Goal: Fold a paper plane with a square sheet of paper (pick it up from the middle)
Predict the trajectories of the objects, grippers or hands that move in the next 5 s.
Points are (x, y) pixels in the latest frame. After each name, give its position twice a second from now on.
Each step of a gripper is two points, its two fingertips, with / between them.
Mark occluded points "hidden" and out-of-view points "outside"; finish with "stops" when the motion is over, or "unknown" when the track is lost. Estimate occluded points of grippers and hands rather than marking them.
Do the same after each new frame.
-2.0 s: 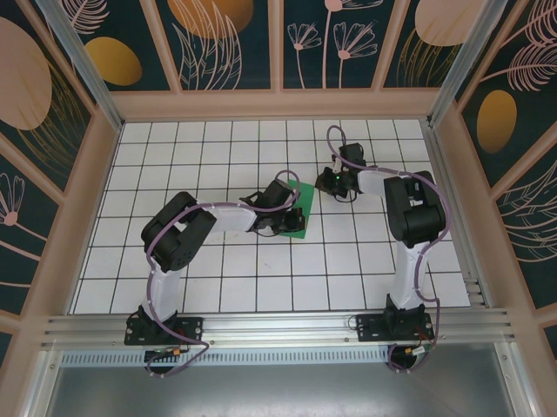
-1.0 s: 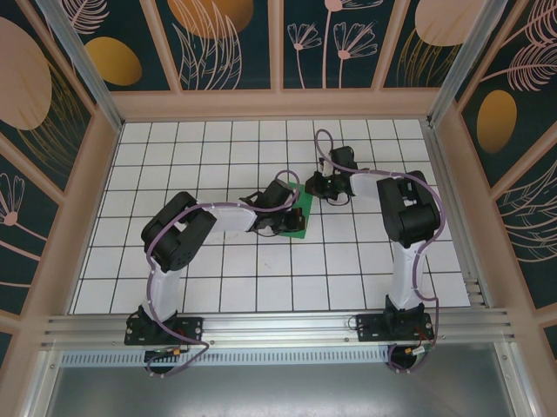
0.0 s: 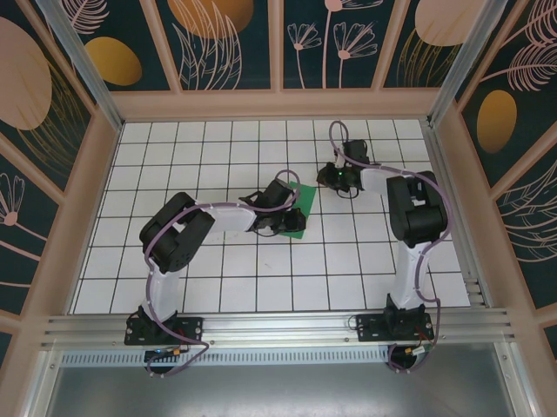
robot's left gripper: (301, 225)/(304, 225) (277, 204)/(286, 201) (257, 202)/(270, 197) (258, 200)/(271, 194) (268, 205)/(279, 200) (274, 201)/(282, 196) (275, 200)/(283, 197) (275, 200)/(283, 197) (275, 200)/(281, 197) (267, 201)/(273, 198) (247, 204)/(254, 200)
robot's right gripper: (318, 179)/(321, 180) (302, 191)/(307, 192) (294, 201)/(298, 202) (291, 193)/(298, 192) (303, 193)/(312, 195) (302, 191)/(311, 193) (301, 191)/(307, 193) (299, 193)/(304, 194) (294, 197)/(300, 198) (290, 204)/(302, 204) (279, 221)/(300, 216)

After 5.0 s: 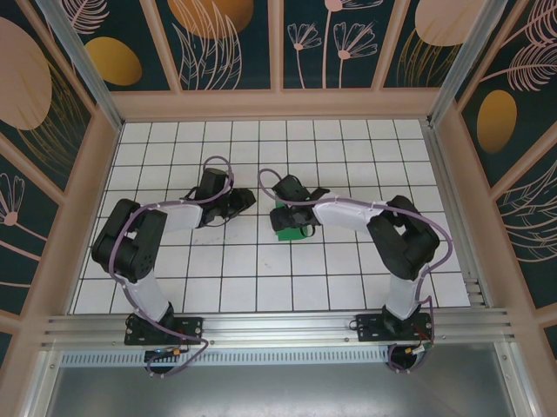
robot's left gripper: (247, 204)/(254, 200) (235, 205)/(244, 198) (231, 204)/(241, 196) (232, 204)/(241, 196) (233, 204)/(242, 196) (259, 203)/(263, 200) (277, 205)/(278, 204) (276, 208)/(276, 208) (276, 208)/(276, 208) (276, 208)/(276, 208) (268, 194)/(269, 194)
robot's right gripper: (279, 221)/(300, 216) (270, 233)/(290, 221) (280, 232)/(294, 222) (284, 220)/(294, 215) (294, 210)/(303, 208) (295, 217)/(296, 216) (292, 218)/(293, 218) (289, 220)/(291, 219) (288, 221)/(290, 220) (288, 224)/(290, 223) (287, 226)/(291, 225)

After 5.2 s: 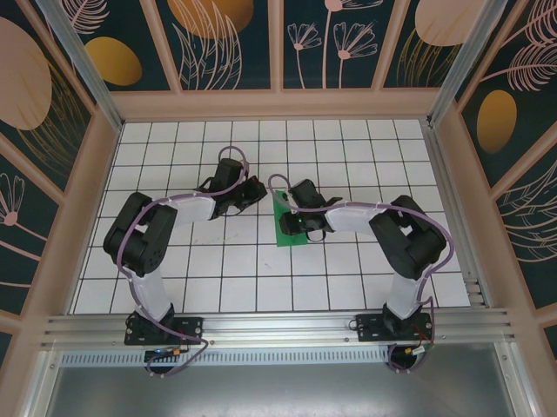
robot's left gripper: (265, 192)/(266, 192) (269, 197)/(269, 197) (273, 207)/(273, 207) (273, 212)/(273, 212) (273, 212)/(273, 212) (273, 212)/(273, 212) (268, 203)/(268, 203) (273, 194)/(274, 193) (276, 199)/(277, 199) (275, 203)/(276, 203) (275, 204)/(276, 204)

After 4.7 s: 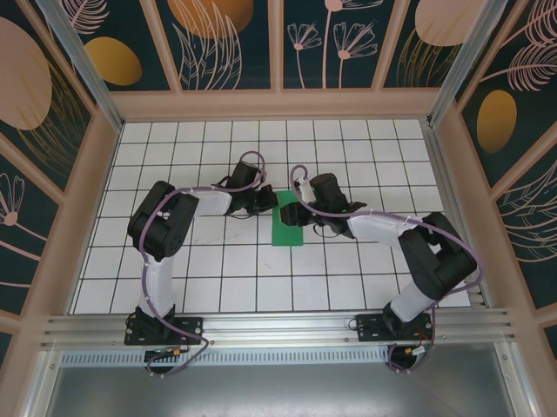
green folded paper: (287, 218) (287, 218) (287, 218) (287, 218) (287, 218) (286, 218) (284, 220) (283, 221) (282, 221) (279, 221) (275, 222)
robot's left gripper: (275, 204)/(276, 203) (275, 204)/(276, 204) (275, 204)/(275, 204) (275, 204)/(275, 204) (275, 204)/(276, 203) (275, 204)/(276, 203) (276, 204)/(276, 204) (276, 204)/(276, 204) (274, 205)/(275, 205) (265, 224)/(266, 223) (264, 238)/(264, 238)
robot's right gripper: (282, 214)/(291, 212) (286, 226)/(290, 225) (293, 233)/(297, 233) (299, 243)/(302, 243) (296, 223)/(299, 223) (293, 210)/(296, 210) (295, 218)/(298, 218) (283, 220)/(286, 220) (283, 227)/(286, 228) (273, 229)/(276, 230) (272, 228)/(275, 229)

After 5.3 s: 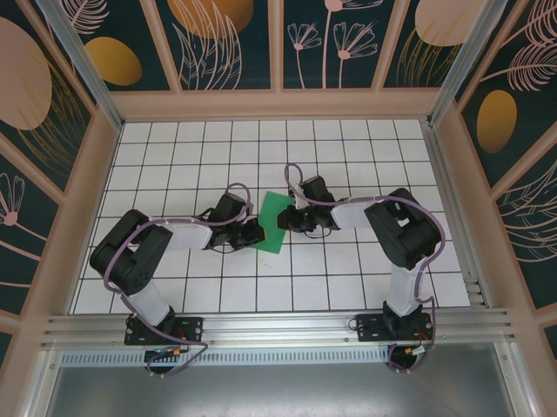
green folded paper: (272, 222) (273, 223) (273, 223) (273, 223) (273, 223) (273, 223) (273, 223) (273, 223) (273, 223) (272, 222) (282, 215)
robot's left gripper: (263, 238)/(264, 238) (263, 238)/(264, 238) (263, 238)/(264, 238) (263, 238)/(264, 238) (263, 238)/(264, 238) (263, 237)/(264, 237) (263, 237)/(264, 237) (263, 237)/(264, 237) (260, 224)/(265, 222) (224, 213)/(240, 205) (218, 215)/(237, 204)
robot's right gripper: (278, 224)/(280, 225) (288, 205)/(291, 205) (280, 213)/(282, 213) (286, 209)/(289, 209) (299, 196)/(302, 197) (285, 198)/(288, 198) (289, 204)/(292, 204) (293, 200)/(296, 200) (292, 191)/(298, 191) (274, 213)/(285, 212) (277, 207)/(289, 201)

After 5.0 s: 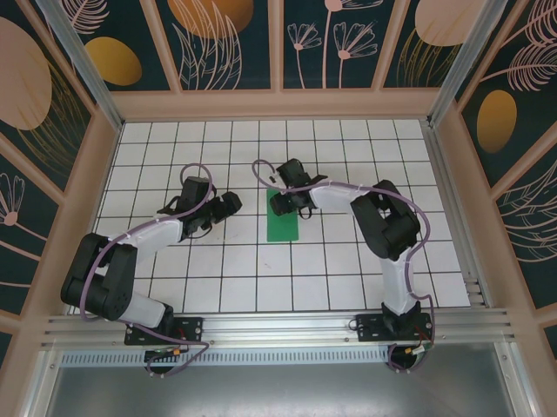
robot's left gripper: (217, 215)/(237, 204) (220, 213)/(242, 201) (223, 214)/(244, 203) (226, 222)/(245, 209) (236, 228)/(254, 215) (248, 232)/(265, 219) (256, 234)/(269, 220) (263, 227)/(273, 216) (263, 222)/(273, 211) (264, 216)/(273, 207) (264, 213)/(273, 205)
robot's right gripper: (277, 206)/(289, 200) (283, 199)/(294, 198) (281, 224)/(289, 225) (272, 213)/(281, 215) (282, 195)/(291, 196) stops

